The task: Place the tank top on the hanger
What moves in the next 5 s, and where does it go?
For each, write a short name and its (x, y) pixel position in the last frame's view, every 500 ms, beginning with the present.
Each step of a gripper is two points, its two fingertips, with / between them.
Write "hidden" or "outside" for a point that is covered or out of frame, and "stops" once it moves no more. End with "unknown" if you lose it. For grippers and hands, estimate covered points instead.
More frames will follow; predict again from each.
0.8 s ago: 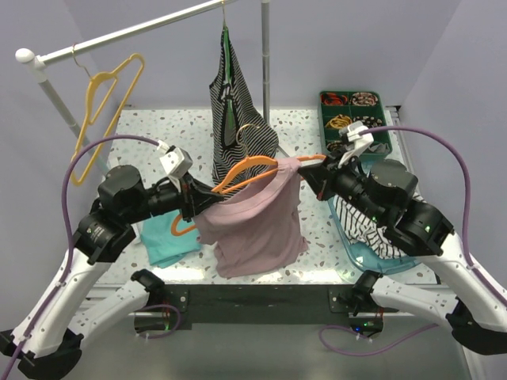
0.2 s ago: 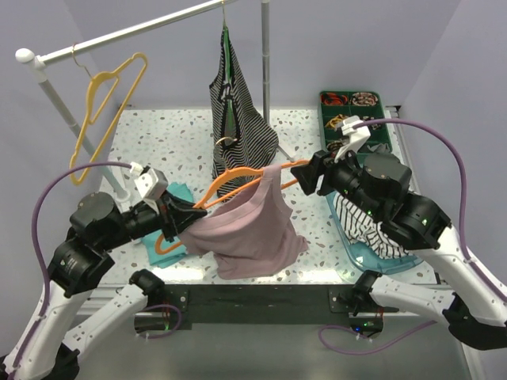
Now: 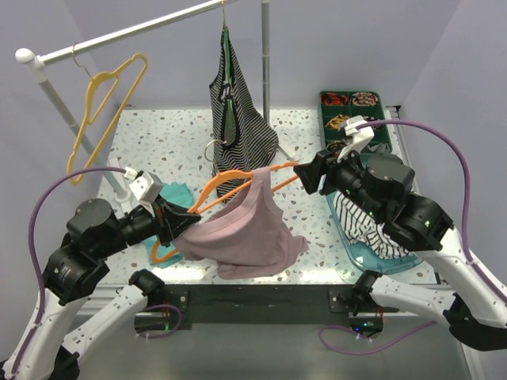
pink tank top: (245, 232) (216, 230) (197, 223) (191, 205) (174, 176) (161, 160) (181, 166) (196, 152) (199, 144) (197, 149) (192, 149)
orange hanger: (221, 198) (182, 196) (157, 185) (152, 157) (134, 130) (130, 117) (174, 113) (191, 95) (188, 93) (181, 104) (176, 98)
robot's left gripper: (199, 213)/(201, 214) (166, 214)/(167, 215) (141, 199)/(143, 200) (144, 168)/(147, 168) (124, 145)/(127, 145) (107, 141)/(110, 141) (168, 125)/(171, 125) (181, 110)/(184, 111) (178, 88)/(180, 88) (166, 120)/(168, 120) (170, 111)/(172, 112)
robot's right gripper: (295, 165)/(313, 158) (293, 165)/(311, 157) (292, 165)/(310, 157) (296, 162)/(313, 155) (289, 165)/(305, 157) (281, 165)/(297, 157) (284, 168)/(300, 160) (293, 167)/(310, 160) stops

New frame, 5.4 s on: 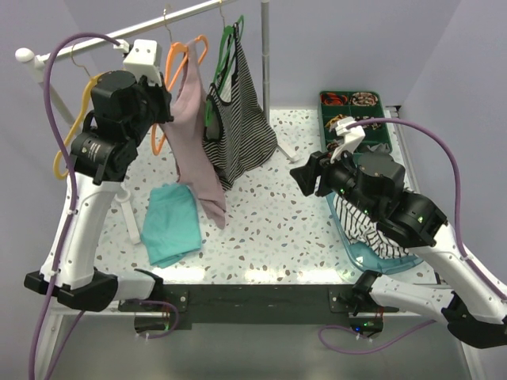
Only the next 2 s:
robot's left gripper: (167, 94)/(169, 94) (167, 85)/(169, 85) (160, 89)/(175, 90) (172, 68)/(208, 79) (245, 173)/(271, 188)
robot's right gripper: (291, 170)/(308, 163) (290, 171)/(306, 164) (290, 171)/(306, 164) (292, 174)/(317, 165) (324, 189)/(354, 189)

